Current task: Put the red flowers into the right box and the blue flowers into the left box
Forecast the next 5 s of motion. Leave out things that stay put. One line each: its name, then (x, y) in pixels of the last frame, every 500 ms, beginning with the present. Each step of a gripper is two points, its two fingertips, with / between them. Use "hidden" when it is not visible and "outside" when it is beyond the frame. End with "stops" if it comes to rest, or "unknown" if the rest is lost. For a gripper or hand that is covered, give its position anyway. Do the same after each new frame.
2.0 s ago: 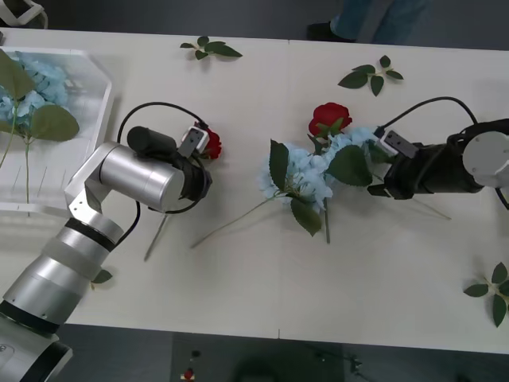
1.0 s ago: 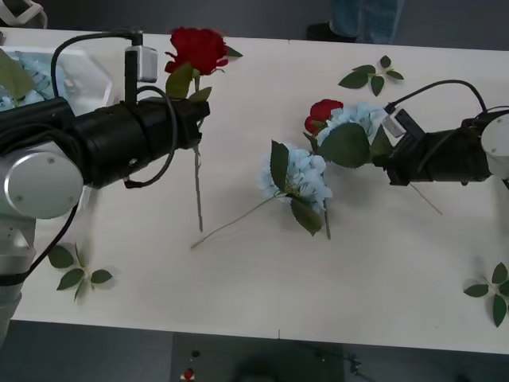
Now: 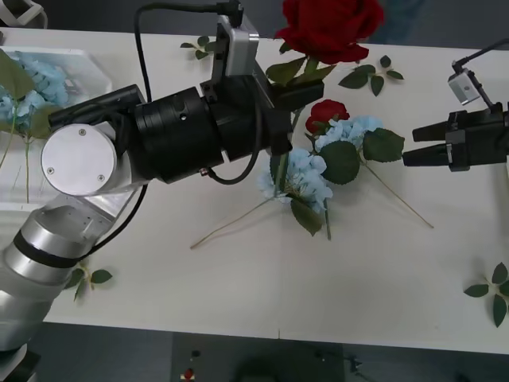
red rose: (314, 68) (303, 54) (293, 40) (317, 33) (318, 33) (318, 33) (326, 30) (394, 19) (461, 12) hidden hidden
robot's left gripper: (320, 82)/(320, 82) (319, 44)/(318, 44) (314, 36)/(314, 36) (339, 35)/(339, 34) (342, 34)/(341, 34) (341, 33)/(341, 33) (326, 47)/(308, 42) (228, 104)/(210, 95) (237, 164)/(219, 135) (260, 181)/(246, 148) (246, 196)/(234, 164)
robot's right gripper: (404, 157)/(412, 136) (377, 164)/(375, 137) (352, 161)/(346, 137) (343, 151)/(336, 127) (310, 144)/(312, 124) (307, 139)/(307, 139) (308, 132)/(308, 132) (358, 93)/(359, 93) (501, 105)/(501, 105) outside outside

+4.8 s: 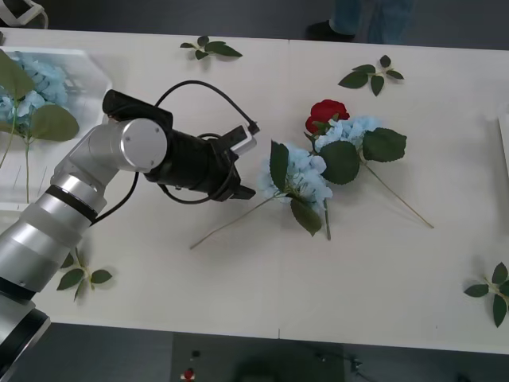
blue hydrangea: (286, 187) (286, 187) (286, 187) (278, 178) (235, 135) (192, 92) (147, 97) (101, 114) (55, 130) (45, 134) (45, 134)
blue hydrangea: (362, 155) (362, 155) (362, 155) (362, 155) (362, 155) (362, 155) (362, 155) (362, 155) (362, 155) (357, 156) (366, 145)
robot's left gripper: (252, 191)/(239, 160) (254, 201)/(242, 169) (265, 224)/(254, 195) (263, 220)/(257, 203) (270, 204)/(270, 204) (199, 142)/(199, 142) outside outside outside (135, 114)/(111, 80) (210, 136)/(190, 105)
robot's right gripper: outside outside outside (497, 116)/outside (465, 121)/(478, 114) (447, 113)/(447, 106) (414, 149)/(425, 130) (370, 173)/(391, 150) (371, 172)/(395, 152) (358, 179)/(375, 164) (362, 167)/(363, 167)

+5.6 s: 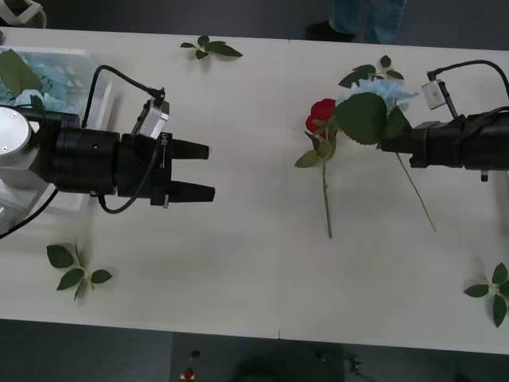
blue hydrangea: (379, 127) (364, 103) (326, 72) (295, 56) (285, 58) (283, 58) (273, 54) (173, 31) (48, 4) hidden hidden
robot's left gripper: (212, 190)/(209, 153) (196, 143)/(190, 109) (228, 153)/(219, 125) (298, 175)/(283, 147) (321, 167)/(307, 147) (314, 155)/(314, 155) (312, 154)/(312, 154) (227, 119)/(227, 119) (59, 62)/(59, 62) outside outside
robot's right gripper: (383, 144)/(383, 144) (361, 132)/(361, 132) (315, 107)/(315, 107) (286, 85)/(286, 85) (281, 89)/(281, 89) (277, 90)/(277, 90) (278, 90)/(279, 90) (328, 69)/(330, 71) (384, 95)/(396, 90) (351, 104)/(370, 131) (330, 111)/(358, 140)

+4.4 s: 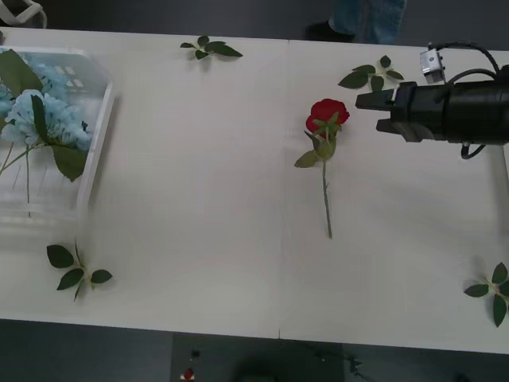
red rose: (324, 153) (324, 153) (324, 153) (322, 154) (317, 157) (327, 147) (436, 100) hidden hidden hidden hidden
robot's left gripper: outside outside (17, 125)/outside (147, 145)/(135, 112) (202, 151)/(186, 123) (210, 171)/(196, 141) (206, 158)/(193, 129) (223, 153)/(208, 127) (223, 144)/(210, 117) (169, 134)/(163, 102) (132, 107)/(127, 78)
robot's right gripper: (358, 102)/(375, 124) (333, 108)/(358, 137) (315, 121)/(346, 147) (312, 139)/(346, 157) (320, 147)/(325, 150) (327, 144)/(327, 144) (432, 87)/(433, 87) outside outside outside outside

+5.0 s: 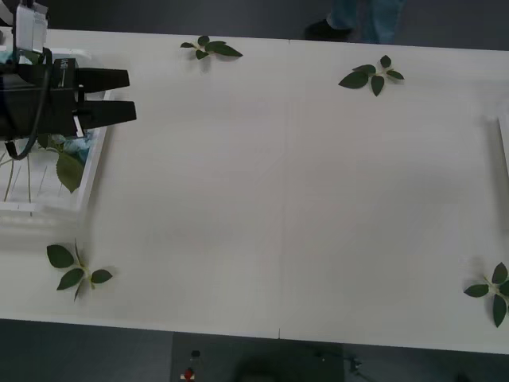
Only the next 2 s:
robot's left gripper: (132, 107)/(127, 78) (145, 107)/(142, 77) (149, 107)/(147, 77) (155, 108)/(153, 78) (155, 108)/(153, 78)
robot's right gripper: outside (460, 71)/(487, 91) (438, 126)/(448, 111) (414, 145)/(418, 109) (401, 147)/(403, 110)

